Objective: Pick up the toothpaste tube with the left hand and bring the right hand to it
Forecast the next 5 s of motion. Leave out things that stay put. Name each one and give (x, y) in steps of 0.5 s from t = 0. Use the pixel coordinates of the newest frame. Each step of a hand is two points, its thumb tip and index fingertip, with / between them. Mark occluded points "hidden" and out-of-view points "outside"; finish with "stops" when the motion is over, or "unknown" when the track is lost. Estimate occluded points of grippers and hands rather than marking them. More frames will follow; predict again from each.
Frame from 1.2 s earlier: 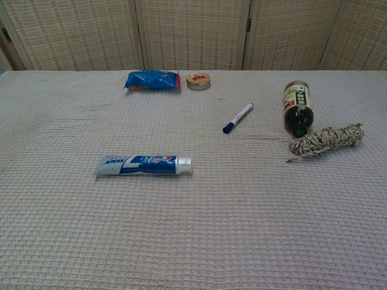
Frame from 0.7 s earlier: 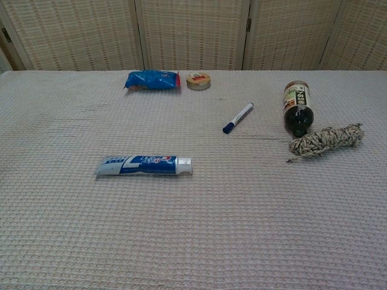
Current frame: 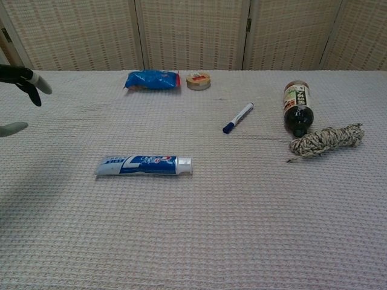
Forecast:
blue and white toothpaste tube: (144, 166) (144, 166) (144, 166) (144, 166) (143, 166) (144, 159) (153, 134) (169, 105) (178, 93) (177, 94) (171, 98)
left robot hand: (28, 124)/(51, 93) (105, 161)/(127, 127) (129, 176)/(143, 152) (135, 175)/(144, 157) (138, 174)/(142, 159) (139, 168)/(141, 153) (148, 144)/(149, 127) (160, 117)/(162, 96) (167, 106)/(169, 84) (167, 108)/(168, 85) (162, 111)/(163, 87)
right robot hand: outside outside outside outside outside outside outside (302, 87)/(254, 12) (261, 83)/(214, 9) (246, 86)/(199, 13) (236, 85)/(190, 13)

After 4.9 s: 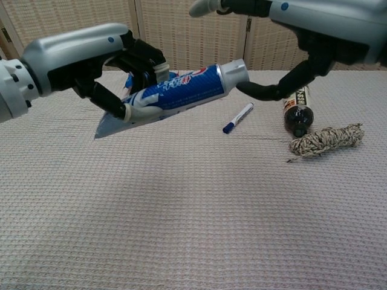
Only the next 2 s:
blue and white toothpaste tube: (172, 97) (165, 101) (163, 106) (152, 119) (139, 150)
left robot hand: (163, 111)/(164, 87) (156, 114)/(158, 90) (155, 120)/(158, 95) (145, 131)/(148, 109) (134, 159)/(137, 142)
right robot hand: (236, 86)/(190, 14) (237, 77)/(193, 4) (232, 67)/(188, 0) (250, 67)/(209, 0) (302, 71)/(267, 4)

